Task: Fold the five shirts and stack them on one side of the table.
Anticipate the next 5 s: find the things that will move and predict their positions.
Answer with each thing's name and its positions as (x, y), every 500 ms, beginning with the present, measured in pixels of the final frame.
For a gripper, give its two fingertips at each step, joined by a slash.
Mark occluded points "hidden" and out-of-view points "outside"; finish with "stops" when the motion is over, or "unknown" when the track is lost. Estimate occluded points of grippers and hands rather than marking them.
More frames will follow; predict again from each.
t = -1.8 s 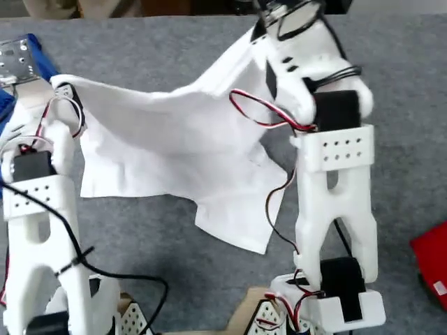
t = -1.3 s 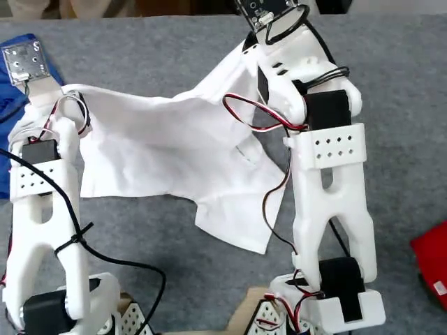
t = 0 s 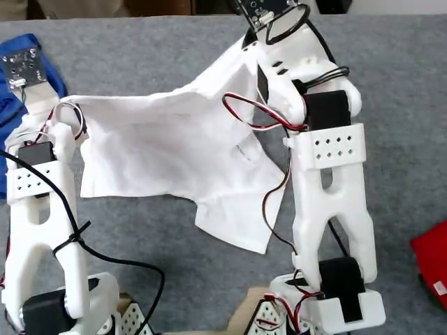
white printed T-shirt: (189, 145) (183, 142) (182, 140) (181, 138) (181, 136) (182, 136) (184, 145) (186, 154) (187, 159) (186, 149) (149, 172)
left gripper: (73, 103)/(68, 103) (66, 71)/(61, 72) (79, 70)/(75, 71) (92, 69)/(88, 70) (101, 69)/(96, 70) (102, 73)/(98, 74) (104, 88)/(100, 88) (100, 105)/(95, 106) (81, 112)/(76, 113) (60, 85)/(55, 86) (42, 104)/(36, 105)
right gripper: (249, 36)/(254, 33) (217, 31)/(223, 29) (220, 31)/(225, 29) (222, 31)/(227, 29) (230, 30)/(234, 29) (240, 35)/(245, 35) (230, 62)/(236, 61) (222, 91)/(227, 90) (232, 103)/(238, 101) (256, 51)/(265, 48) (323, 5)/(337, 3)

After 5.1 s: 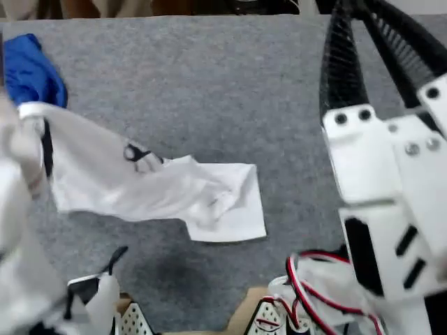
white printed T-shirt: (137, 181) (144, 198) (141, 201) (133, 199) (132, 199) (133, 196) stops
left gripper: (39, 117)/(32, 117) (57, 145)/(52, 145) (44, 152)/(38, 152) (14, 147)/(9, 149) (17, 153)/(12, 155) (14, 156)/(9, 158) stops
right gripper: (342, 1)/(358, 0) (249, 80)/(263, 74) (195, 146)/(211, 138) (161, 206)/(180, 195) (175, 210)/(188, 217) (193, 163)/(203, 160) (182, 147)/(198, 145) (175, 174)/(193, 171) (167, 201)/(187, 197) (166, 212)/(185, 209) (169, 213)/(185, 210)

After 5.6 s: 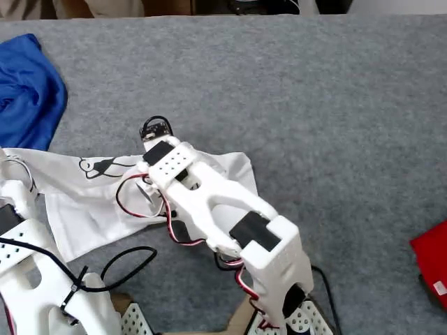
white printed T-shirt: (133, 194) (133, 194) (133, 193) (138, 186) (162, 147) (210, 112) (244, 144) (227, 141) (210, 138) (212, 135) (213, 145)
left gripper: (14, 156)/(9, 158) (14, 156)/(9, 158) (14, 156)/(9, 158) (18, 147)/(13, 149) (39, 103)/(34, 103) (34, 68)/(25, 68) (28, 100)/(18, 97) (56, 98)/(48, 96) (85, 97)/(78, 95) (102, 88)/(97, 88) (109, 120)/(104, 121)
right gripper: (172, 214)/(186, 212) (178, 210)/(187, 208) (185, 192)/(195, 190) (184, 137)/(192, 134) (225, 22)/(234, 20) (335, 4)/(352, 7) (404, 22)/(427, 32) (336, 17)/(351, 22) (268, 12)/(275, 12) (268, 16)/(275, 16) (272, 55)/(278, 55)

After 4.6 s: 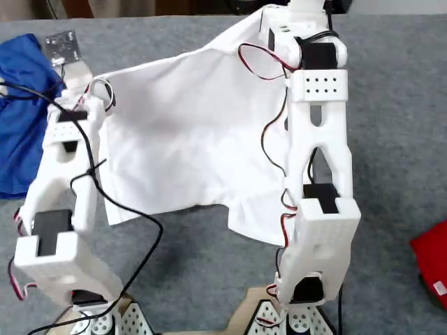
white printed T-shirt: (213, 134) (213, 148) (215, 158) (217, 166) (216, 169) (215, 172) (214, 174) stops
left gripper: (105, 87)/(101, 87) (110, 128)/(105, 129) (128, 176)/(123, 176) (124, 211)/(119, 211) (120, 217)/(116, 216) (117, 223)/(112, 221) (117, 228)/(110, 225) (115, 229)/(98, 223) (126, 201)/(94, 202) (129, 175)/(102, 177) (129, 160)/(106, 162)
right gripper: (268, 17)/(275, 17) (273, 64)/(279, 64) (278, 120)/(284, 119) (285, 155)/(291, 154) (291, 189)/(296, 188) (296, 223)/(302, 223) (306, 232)/(312, 230) (308, 234)/(319, 228) (310, 216)/(331, 207) (255, 155)/(283, 144) (262, 145)/(285, 140)

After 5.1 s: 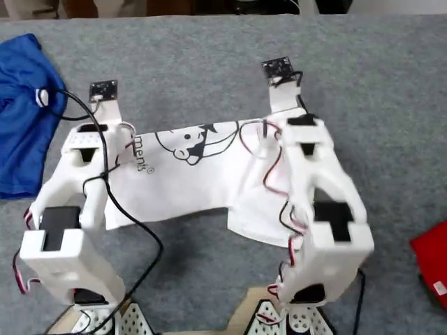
left gripper: (129, 157)/(106, 160) (119, 150)/(106, 151) (113, 146)/(107, 147) (110, 145)/(105, 146) (110, 147)/(105, 148) (113, 151)/(108, 151) (116, 155)/(110, 155) stops
right gripper: (267, 145)/(288, 142) (267, 129)/(286, 126) (258, 129)/(274, 126) (259, 125)/(274, 123) (262, 144)/(277, 140) (257, 182)/(275, 176) (252, 220)/(272, 211) (249, 236)/(272, 227) (246, 228)/(273, 219) stops

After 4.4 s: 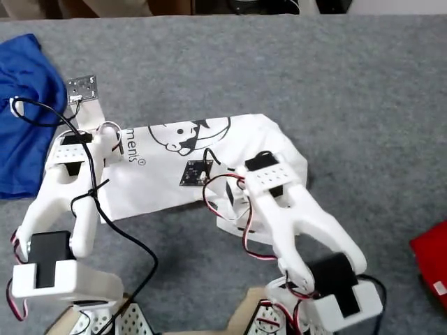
white printed T-shirt: (207, 170) (207, 171) (207, 171) (206, 172) (205, 172) (205, 172) (205, 172) (205, 171) (202, 168) (197, 164) (194, 161)
right gripper: (248, 232)/(272, 223) (248, 229)/(271, 221) (247, 227)/(269, 220) (245, 233)/(266, 225) (242, 238)/(263, 230) (247, 246)/(262, 240) (249, 244)/(256, 241) (251, 228)/(258, 225) (250, 204)/(257, 202) (243, 173)/(250, 171) (240, 152)/(247, 151)

